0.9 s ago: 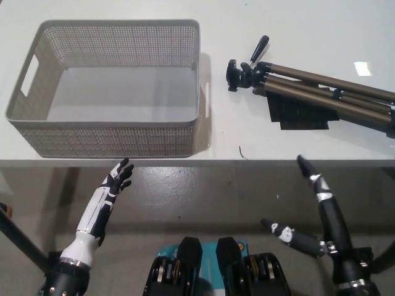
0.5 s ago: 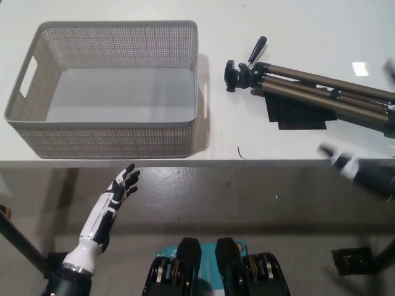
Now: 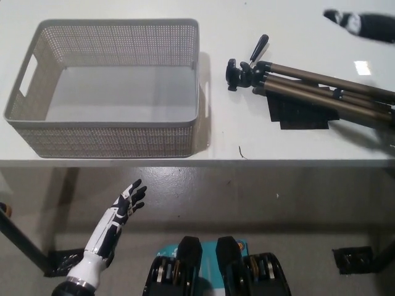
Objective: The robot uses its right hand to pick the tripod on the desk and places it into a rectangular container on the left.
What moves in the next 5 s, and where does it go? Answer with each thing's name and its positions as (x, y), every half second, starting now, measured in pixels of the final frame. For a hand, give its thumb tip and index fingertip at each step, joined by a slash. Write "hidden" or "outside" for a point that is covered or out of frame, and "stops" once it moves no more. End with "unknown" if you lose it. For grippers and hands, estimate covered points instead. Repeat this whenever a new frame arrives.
folded bronze and black tripod: (323, 94) (323, 94) (323, 94) (323, 94) (327, 96) (331, 97) (330, 92) (325, 74) (320, 29) (316, 7) (202, 5)
left robot hand: (144, 203)/(140, 180) (146, 206)/(143, 183) (147, 206)/(143, 183) (147, 207)/(144, 183) (147, 206)/(144, 183) (148, 207)/(145, 183) (149, 208)/(146, 184) (149, 208)/(146, 184) (150, 209)/(146, 185) (151, 220)/(146, 194) (154, 220)/(149, 195)
right robot hand: (324, 13)/(393, 0) (291, 42)/(302, 0) (300, 72)/(308, 25) (305, 93)/(307, 45) (317, 110)/(314, 65) (327, 116)/(330, 81) (322, 107)/(334, 79) (309, 84)/(320, 41) (301, 30)/(316, 0) (282, 0)/(296, 0) (153, 0)/(139, 0)

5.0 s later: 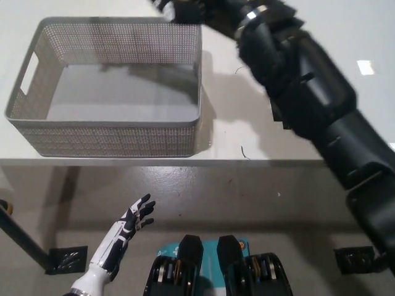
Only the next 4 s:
folded bronze and black tripod: (202, 5) (132, 41) (136, 72) (138, 91) stops
left robot hand: (154, 220)/(149, 195) (156, 218)/(152, 192) (164, 216)/(160, 187) (170, 216)/(166, 186) (170, 224)/(166, 194) (165, 223)/(165, 198) (164, 221)/(163, 197) (164, 219)/(163, 195) (166, 212)/(165, 189)
right robot hand: (153, 0)/(139, 0) (123, 62)/(106, 21) (128, 74)/(96, 17) (111, 45)/(92, 5) outside (338, 28)/(394, 0) (320, 203)/(376, 123) (260, 253)/(292, 181) (230, 276)/(245, 203)

